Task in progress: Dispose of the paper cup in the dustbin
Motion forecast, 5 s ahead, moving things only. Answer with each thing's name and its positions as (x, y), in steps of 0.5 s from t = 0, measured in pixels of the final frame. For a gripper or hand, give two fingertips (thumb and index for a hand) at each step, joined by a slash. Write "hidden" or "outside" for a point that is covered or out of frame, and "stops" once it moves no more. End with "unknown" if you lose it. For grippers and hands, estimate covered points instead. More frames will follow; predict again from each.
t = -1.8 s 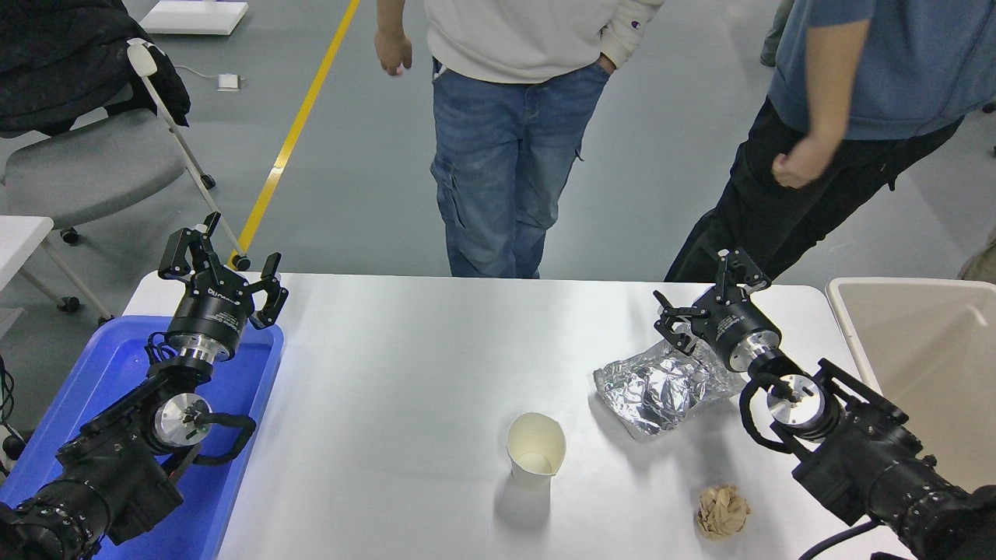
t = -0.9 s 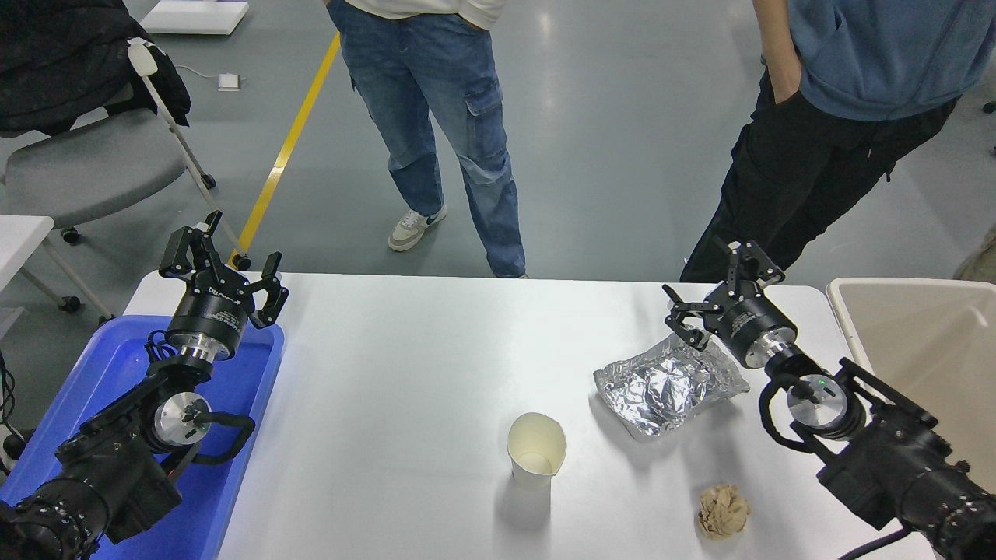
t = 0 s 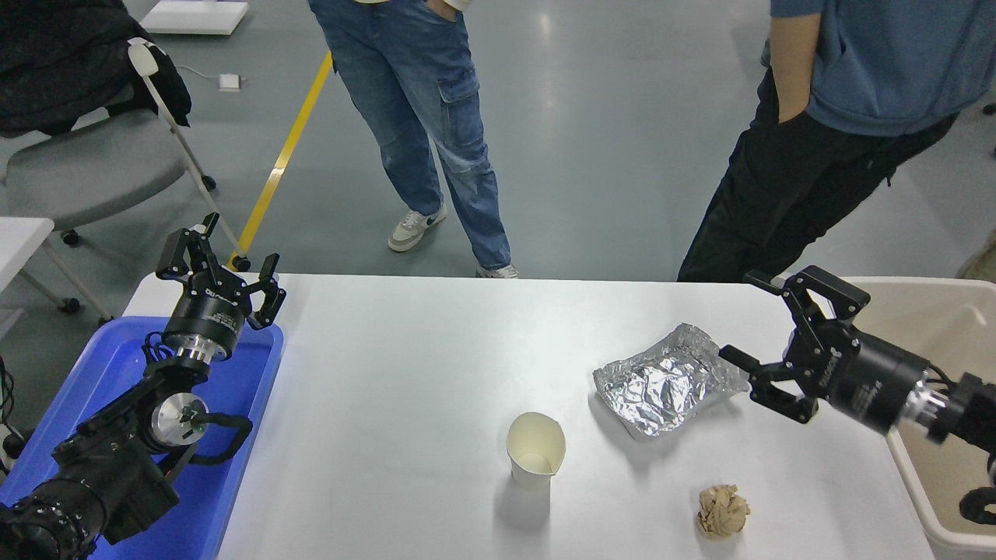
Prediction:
white paper cup: (534, 451) (534, 451) (534, 451) (534, 451) (534, 451) (534, 451) (534, 451) (534, 451) (537, 452) (546, 460) (580, 425)
robot's right gripper: (748, 270)/(722, 338) (704, 337)/(714, 393) (662, 353)/(692, 391) (582, 353)/(622, 380) (554, 394)/(601, 409) (539, 411)/(587, 420) (535, 428)/(582, 438) (535, 442)/(574, 451) (551, 457)/(551, 457) (559, 465)/(559, 465) (586, 434)/(586, 434)

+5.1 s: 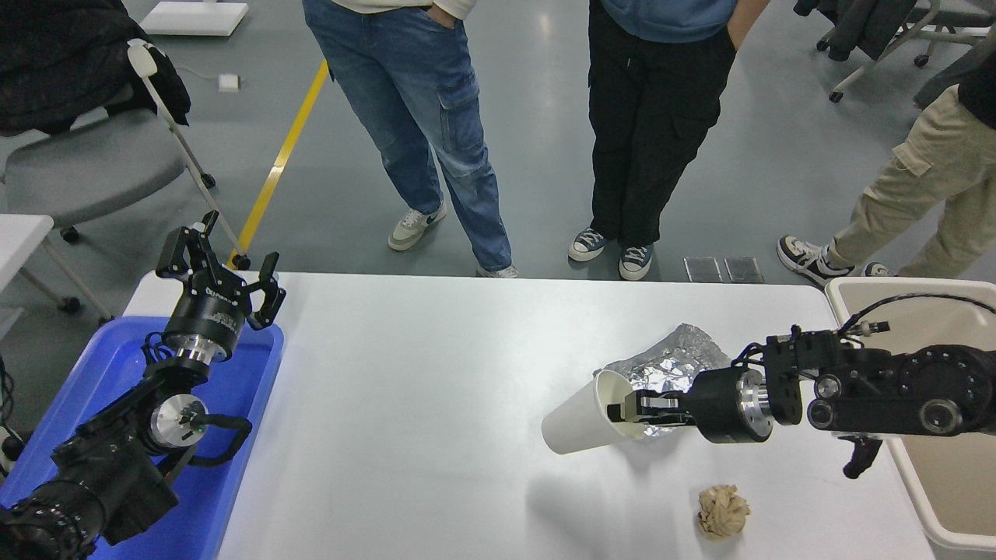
white paper cup: (590, 414) (634, 332) (700, 296) (874, 304) (980, 310) hidden hidden (966, 446) hidden hidden hidden
right hand (person in blue top): outside outside outside outside outside outside outside outside outside (733, 64)/(741, 76) (764, 40)/(777, 54)
robot's right gripper: (602, 418)/(602, 418) (649, 330)/(649, 330) (724, 295)/(724, 295) (924, 309)/(924, 309) outside outside outside outside/(960, 482) outside/(976, 466) outside outside

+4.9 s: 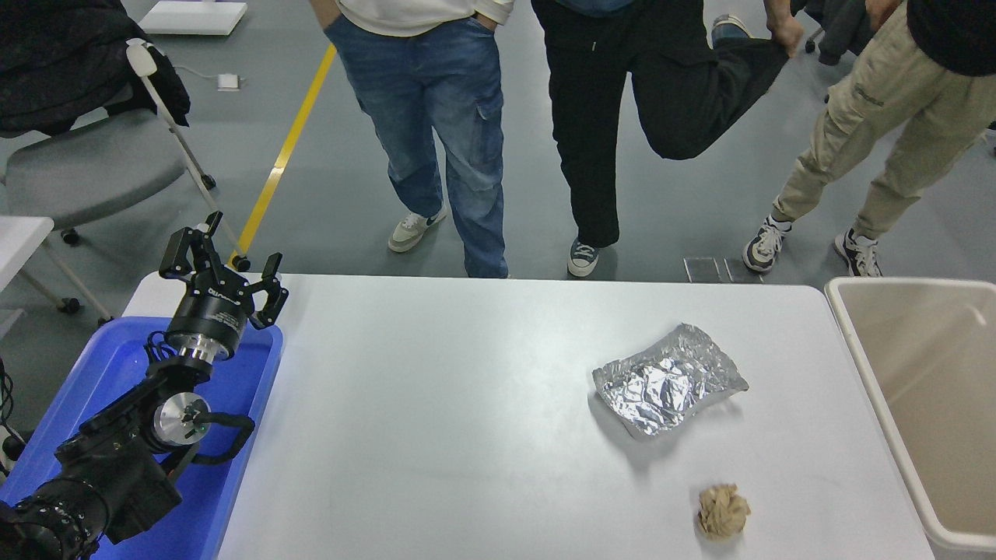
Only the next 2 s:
left hand (person in white sweatshirt): outside (423, 53)/(408, 76) (511, 106)/(493, 131) (610, 159)/(593, 186) (727, 199)/(722, 232)
right hand (person in blue top): (777, 40)/(789, 54) (715, 39)/(728, 51) (761, 47)/(768, 59) (800, 54)/(801, 65) outside
robot's right gripper: outside (948, 73)/(878, 142) (749, 107)/(701, 172) (626, 149)/(585, 208) (602, 180)/(557, 231)

